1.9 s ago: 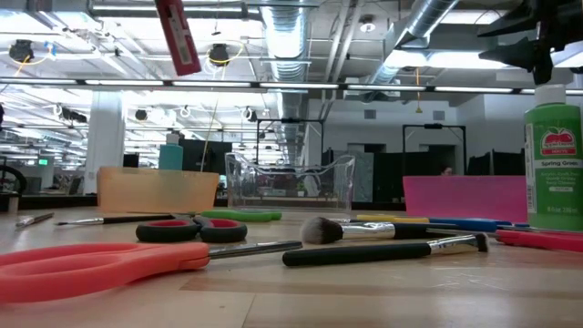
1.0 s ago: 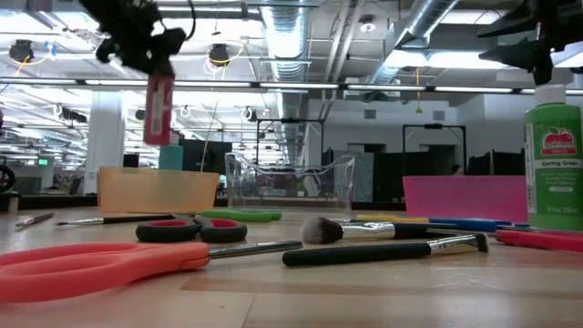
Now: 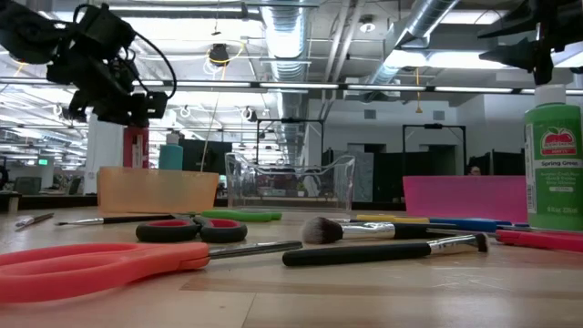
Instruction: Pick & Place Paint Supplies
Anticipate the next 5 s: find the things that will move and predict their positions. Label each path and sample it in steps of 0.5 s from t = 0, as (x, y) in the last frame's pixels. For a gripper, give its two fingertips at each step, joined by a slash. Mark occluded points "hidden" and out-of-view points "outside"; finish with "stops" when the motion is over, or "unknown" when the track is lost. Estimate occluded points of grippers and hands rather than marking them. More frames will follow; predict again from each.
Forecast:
red paint bottle: (136, 154) (142, 164) (145, 169) stops
robot's left gripper: (138, 123)/(148, 123) (146, 138)/(156, 138) (146, 139)/(157, 140) (142, 139)/(160, 140) (142, 128)/(169, 132) (151, 106)/(177, 107) (175, 74)/(198, 67) (185, 56)/(206, 44) (179, 48)/(200, 34) stops
robot's right gripper: (477, 36)/(478, 56) (476, 38)/(479, 58) (477, 38)/(479, 58) (476, 38)/(479, 58) (477, 38)/(479, 58) (475, 43)/(478, 62) (447, 69)/(450, 83) (508, 34)/(492, 62) (560, 80)/(533, 100) (563, 92)/(537, 109) (554, 96)/(540, 105)

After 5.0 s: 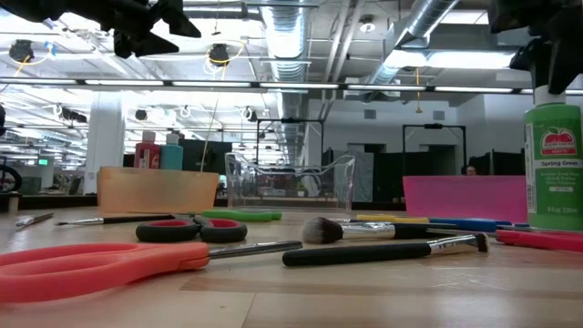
green paint bottle: (554, 159) (547, 157) (495, 118) (391, 99) (289, 90) (266, 83) (268, 79) (265, 75) stops
robot's left gripper: (179, 48)/(200, 33) (179, 48)/(200, 33) (179, 48)/(200, 33) (179, 47)/(200, 33) (162, 25)/(176, 6) (219, 70)/(228, 49) (264, 62)/(264, 34) (284, 72)/(285, 43) (286, 64)/(287, 42) stops
robot's right gripper: (554, 96)/(540, 105) (545, 91)/(535, 99) (501, 53)/(495, 63) (382, 36)/(380, 42) (287, 54)/(287, 59) (279, 34)/(278, 41) (279, 24)/(277, 32) (276, 20)/(274, 28) (275, 17)/(273, 27) (274, 16)/(272, 27) outside

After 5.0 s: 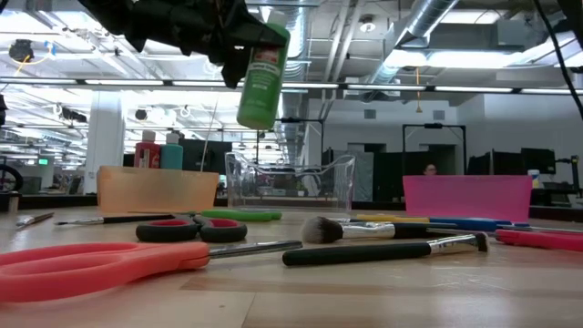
green paint bottle: (264, 71) (265, 72) (248, 66) (222, 75) (199, 117) (181, 153) (181, 161) (180, 169) stops
robot's left gripper: (286, 62)/(287, 42) (286, 66)/(287, 46) (283, 53)/(287, 34) (208, 70)/(219, 63) (178, 107)/(194, 105) (184, 134)/(202, 131) (177, 148)/(196, 146) (176, 154)/(195, 151) (175, 156)/(194, 153) (172, 158)/(198, 155) (175, 130)/(201, 133)
robot's right gripper: outside (281, 22)/(281, 22) outside outside outside stops

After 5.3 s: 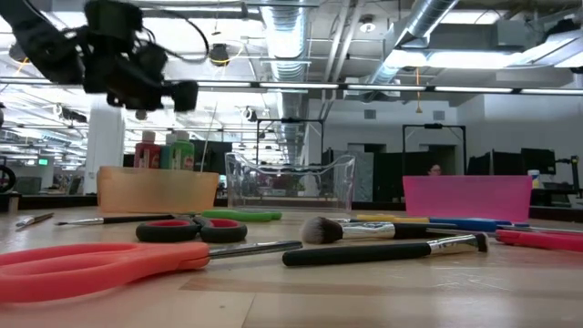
purple paint bottle: hidden hidden hidden hidden hidden (569, 135) (466, 118) (358, 107) (318, 105) stops
robot's left gripper: (165, 107)/(192, 107) (165, 56)/(186, 41) (164, 52)/(185, 37) (165, 52)/(185, 36) (165, 52)/(185, 36) (180, 51)/(196, 31) (211, 54)/(222, 31) (251, 61)/(254, 40) (311, 72)/(310, 53) (338, 76)/(337, 57) (335, 75)/(334, 61)
robot's right gripper: outside (545, 46)/(537, 68) outside outside outside outside (464, 67)/(460, 75) (349, 63)/(347, 69) (329, 63)/(326, 69) (329, 59)/(325, 65) (327, 58)/(324, 64)

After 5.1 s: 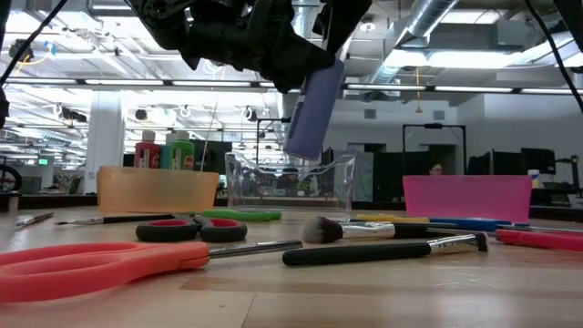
purple paint bottle: (316, 103) (313, 113) (261, 57) (190, 113) (189, 154) (190, 167) stops
robot's left gripper: (335, 74)/(335, 60) (334, 82)/(334, 69) (262, 36)/(272, 25) (189, 89)/(205, 84) (190, 126)/(207, 124) (192, 143)/(209, 142) (189, 145)/(207, 144) (187, 145)/(208, 144) (184, 126)/(210, 124) (220, 43)/(232, 20) outside
robot's right gripper: (327, 57)/(323, 64) (332, 36)/(325, 50) outside outside outside outside outside outside outside outside outside

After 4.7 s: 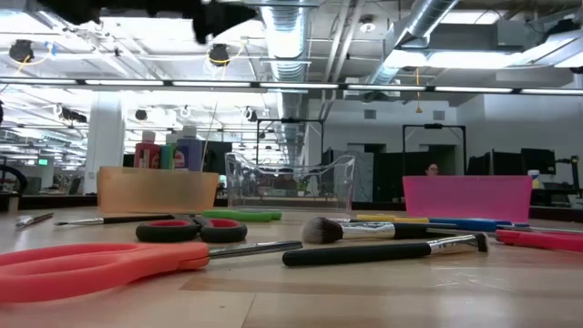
white paint bottle: hidden hidden hidden hidden hidden hidden hidden hidden hidden (349, 53) (197, 82)
robot's left gripper: (257, 10)/outside outside outside outside outside outside outside outside outside outside (184, 45)/(194, 42)

